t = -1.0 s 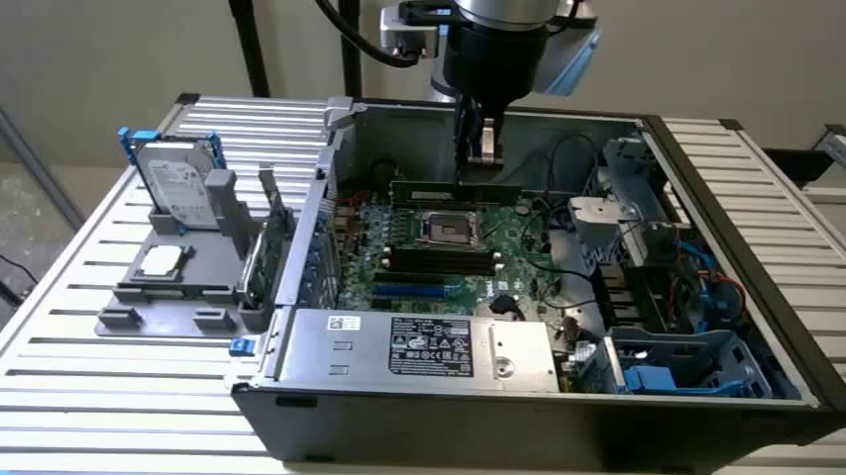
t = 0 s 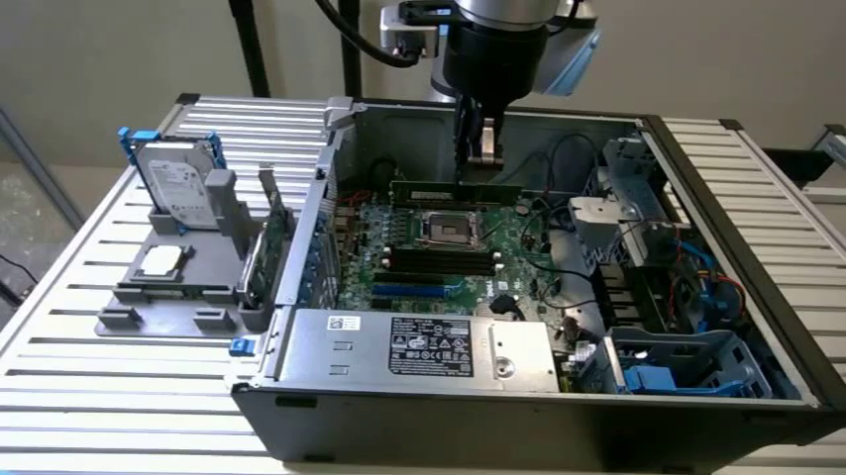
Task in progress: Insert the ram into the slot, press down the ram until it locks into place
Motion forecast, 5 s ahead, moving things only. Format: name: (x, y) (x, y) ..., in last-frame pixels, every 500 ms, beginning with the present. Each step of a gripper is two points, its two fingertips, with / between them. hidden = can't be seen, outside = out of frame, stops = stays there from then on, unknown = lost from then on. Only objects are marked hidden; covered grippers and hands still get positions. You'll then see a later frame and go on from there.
green RAM stick: (456, 193) (455, 192) (454, 192) (452, 192) (451, 191) (450, 194) (448, 199) (447, 205) (447, 210) (447, 216) (446, 223)
gripper: (461, 192)/(462, 194) (461, 192)/(462, 194) (459, 186)/(459, 188) (457, 184)/(457, 186) (456, 189)/(456, 191) (454, 195)/(454, 197) (453, 201)/(453, 203) (452, 206)/(452, 208) (451, 212)/(451, 214) (450, 218)/(450, 220) (449, 223)/(449, 225)

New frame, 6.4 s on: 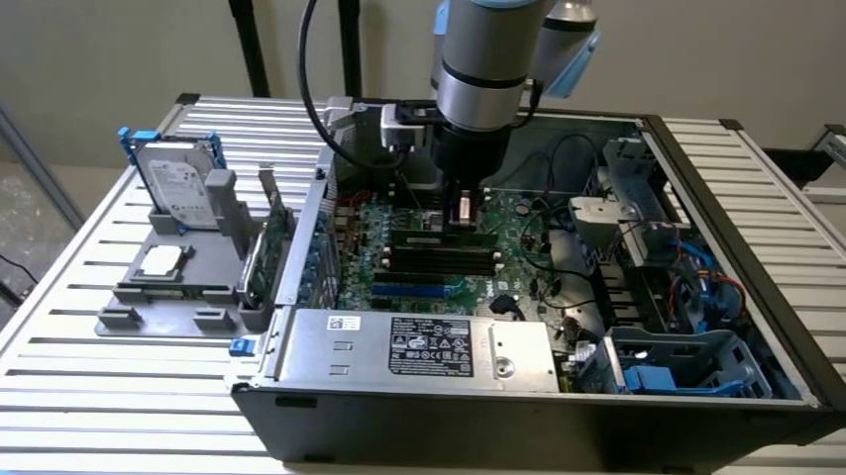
gripper: (447, 241)/(447, 243) (447, 246)/(447, 248) (446, 250)/(446, 252) (446, 252)/(446, 255) stops

